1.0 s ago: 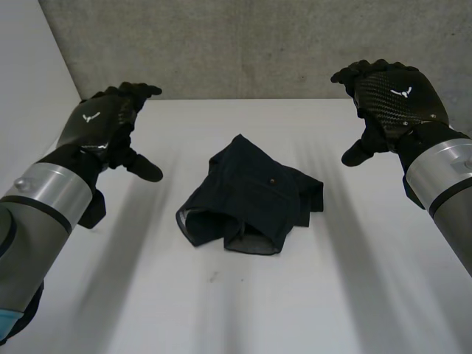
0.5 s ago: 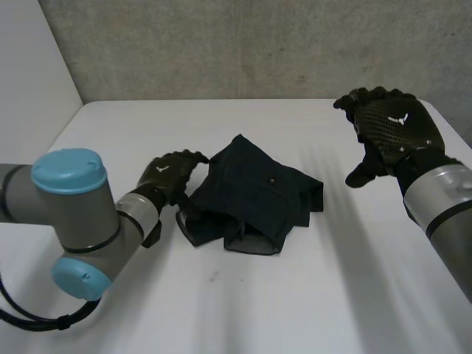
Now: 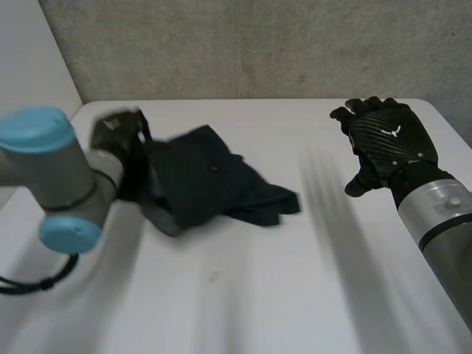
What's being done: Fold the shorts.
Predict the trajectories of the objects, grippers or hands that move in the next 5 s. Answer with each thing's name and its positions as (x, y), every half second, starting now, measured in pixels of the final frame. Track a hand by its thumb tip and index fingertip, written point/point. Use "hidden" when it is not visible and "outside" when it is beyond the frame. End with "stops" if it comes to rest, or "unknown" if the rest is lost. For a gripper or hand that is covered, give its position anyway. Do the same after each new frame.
dark navy shorts: (209, 180) (249, 177) (260, 201) (285, 192) (311, 183) (308, 179) (324, 159) (301, 116) (261, 66) (232, 108) (255, 191)
left robot hand: (151, 159)/(150, 144) (296, 175)/(325, 122) (235, 140)/(268, 71) (222, 173)/(246, 112) (209, 206)/(225, 153) (220, 202)/(237, 162) (216, 174)/(232, 145) (175, 101)/(185, 79) (135, 45)/(142, 30) (138, 105)/(149, 81) (157, 215)/(173, 180)
right robot hand: (348, 192)/(332, 116) (372, 177)/(364, 101) (339, 210)/(315, 137) (361, 216)/(344, 143) (383, 221)/(373, 150) (371, 203)/(361, 163) (396, 121)/(380, 90) (407, 68)/(395, 43) (387, 36)/(379, 16) (341, 115)/(329, 88) (358, 225)/(336, 189)

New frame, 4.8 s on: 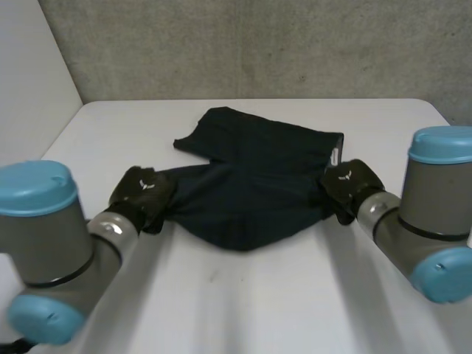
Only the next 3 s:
dark navy shorts: (252, 179) (258, 209) (278, 182) (274, 186) (273, 187) (267, 196) (263, 204)
left robot hand: (159, 227)/(175, 190) (156, 198)/(170, 165) (217, 138)/(225, 118) (204, 133)/(224, 65) (195, 211)/(206, 146) (182, 184)/(191, 114) (170, 162)/(178, 89)
right robot hand: (341, 220)/(321, 184) (383, 233)/(360, 197) (375, 170)/(369, 148) (372, 175)/(353, 133) (367, 220)/(359, 187) (301, 226)/(272, 183) (248, 230)/(203, 180)

